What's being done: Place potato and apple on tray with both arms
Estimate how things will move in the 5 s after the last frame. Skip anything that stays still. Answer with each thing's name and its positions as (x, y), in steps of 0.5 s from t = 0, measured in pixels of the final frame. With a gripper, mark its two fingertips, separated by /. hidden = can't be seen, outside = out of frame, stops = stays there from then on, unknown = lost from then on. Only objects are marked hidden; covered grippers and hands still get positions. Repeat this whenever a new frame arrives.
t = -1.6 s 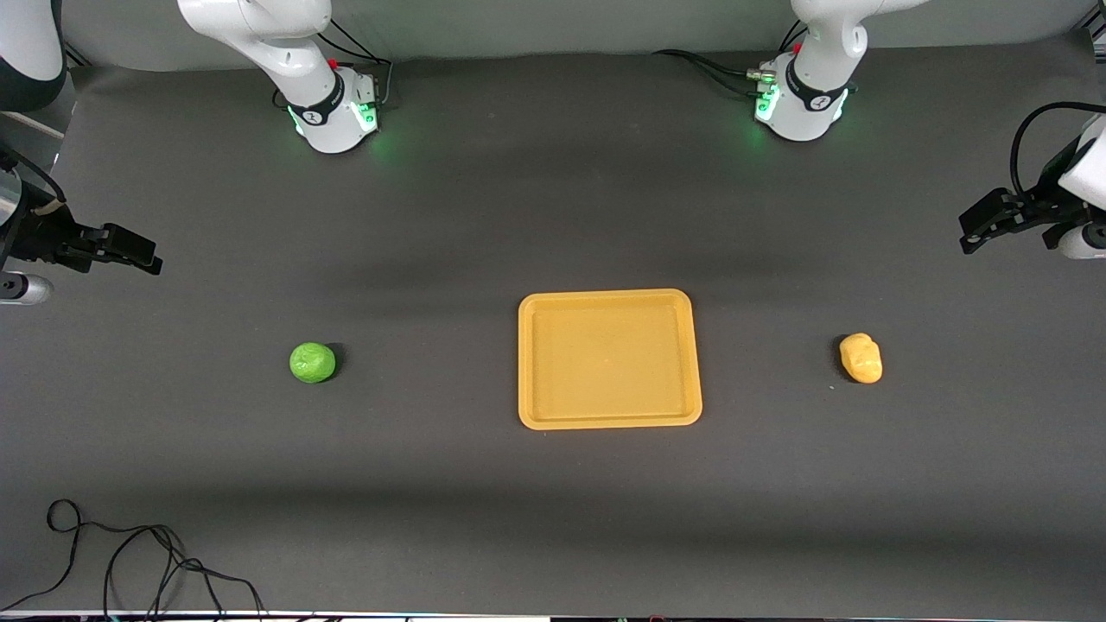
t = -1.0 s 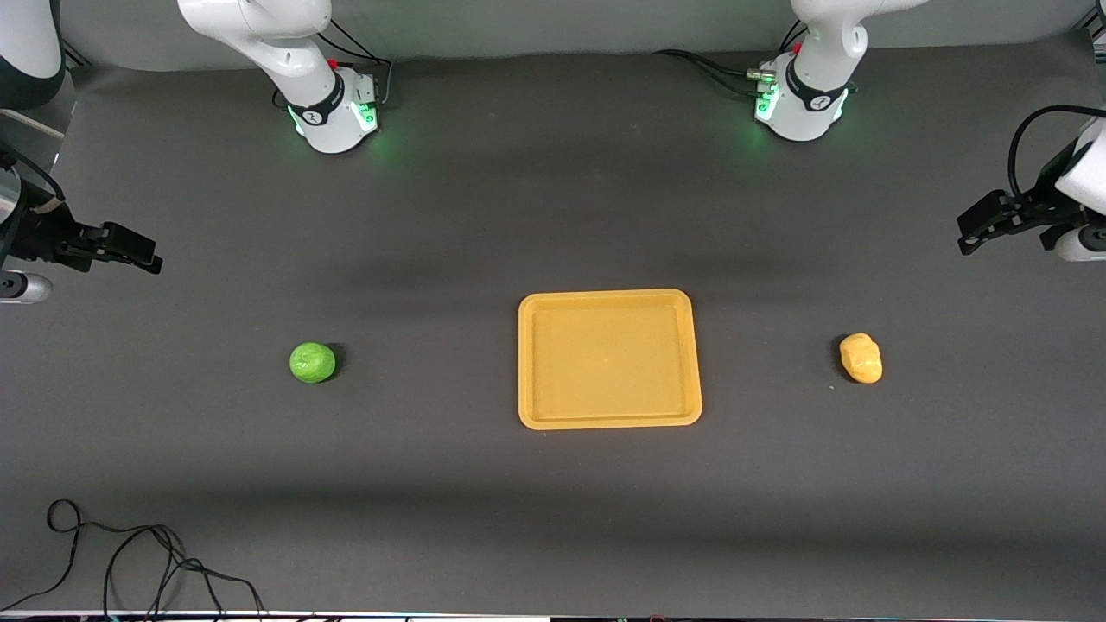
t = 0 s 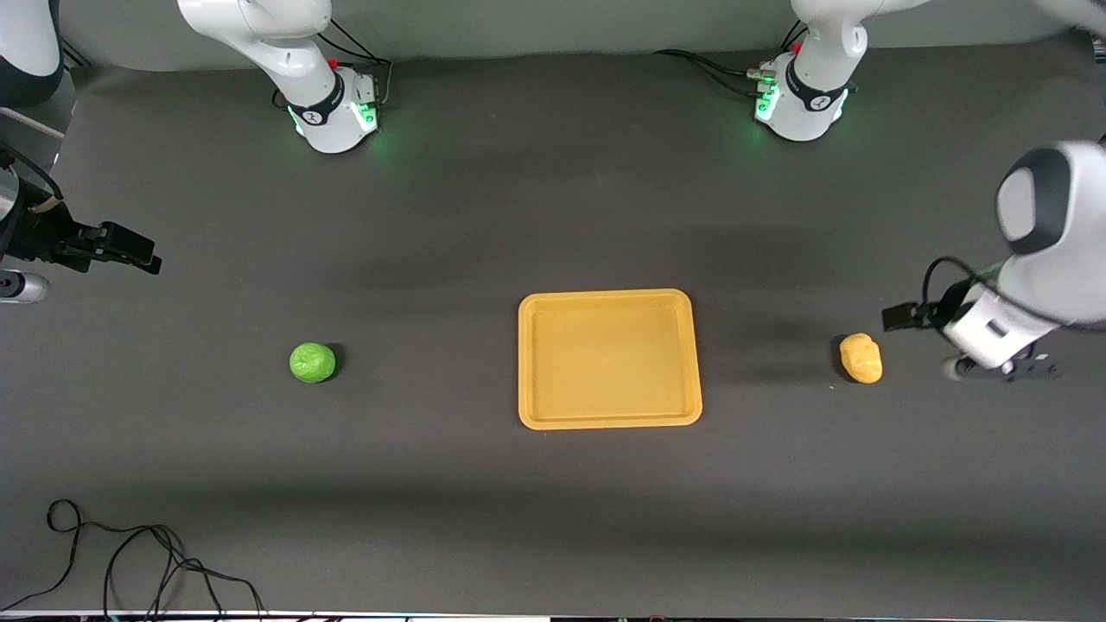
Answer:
yellow potato: (861, 358) (859, 358) (857, 358) (852, 358) (793, 356) (733, 354) (680, 353) (670, 355) (661, 357) stops
robot's left gripper: (889, 325)/(947, 324) (858, 376)/(909, 375) (837, 373)/(883, 372) (837, 365)/(873, 364) (835, 357)/(866, 357) (705, 331)/(740, 330) (662, 354)/(692, 352) (647, 351)/(677, 348) (645, 354)/(683, 350) (690, 359)/(739, 347) (820, 324)/(880, 311)
robot's right gripper: (92, 266)/(156, 268) (92, 266)/(156, 268) (92, 266)/(156, 268) (89, 266)/(153, 268) (88, 266)/(153, 268) (89, 266)/(154, 268) (88, 267)/(154, 268) (89, 267)/(154, 269) (121, 269)/(187, 267) (146, 285)/(210, 281) (219, 332)/(273, 328)

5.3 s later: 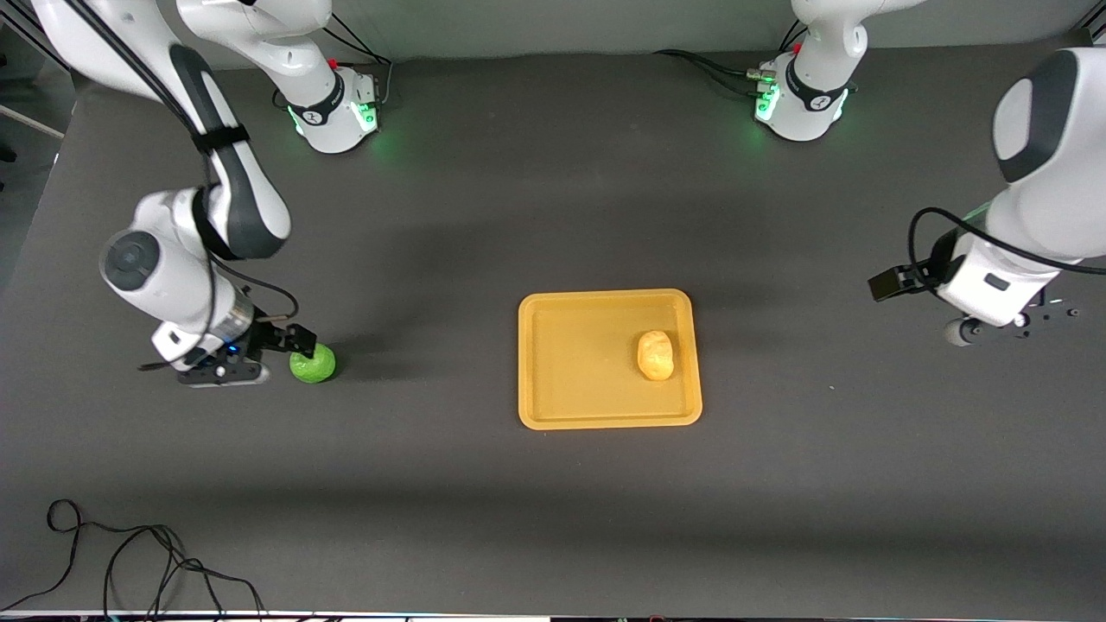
green apple: (313, 363) (313, 363) (313, 363) (295, 367) (278, 367) (403, 362) (529, 346) (588, 343) (587, 356) stops
robot's left gripper: (879, 294)/(943, 281) (903, 267)/(969, 252) (921, 243)/(994, 230) (944, 233)/(1018, 221) (956, 237)/(1032, 227) (913, 242)/(983, 237) (899, 242)/(968, 238) (916, 238)/(986, 232) (936, 227)/(1009, 219) (936, 228)/(1009, 221) (927, 230)/(998, 223)
robot's right gripper: (261, 357)/(309, 353) (288, 369)/(332, 366) (298, 366)/(335, 364) (285, 372)/(322, 370) (240, 373)/(287, 369) (393, 362)/(439, 367) (525, 331)/(569, 337) (567, 347)/(606, 349) (567, 358)/(604, 359) (560, 362)/(603, 363) (556, 360)/(605, 362)

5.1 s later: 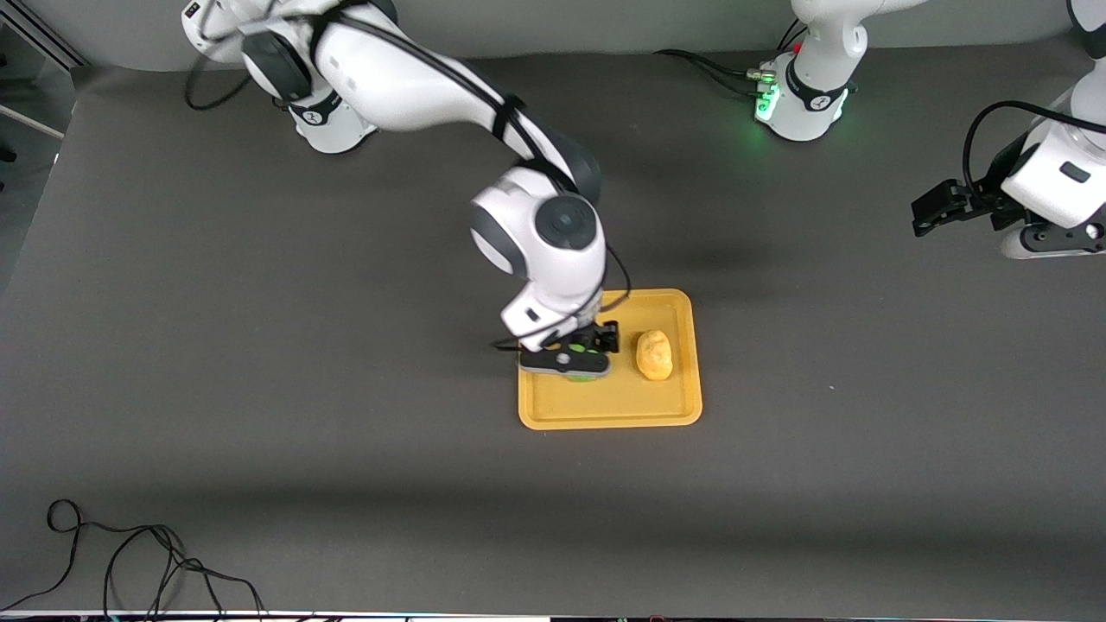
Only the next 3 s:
robot's right gripper: (545, 353)/(597, 357) (413, 333)/(478, 334) (246, 302)/(314, 303) (132, 277)/(199, 277) (86, 278)/(152, 280) (87, 269)/(154, 270) (89, 260)/(155, 260)

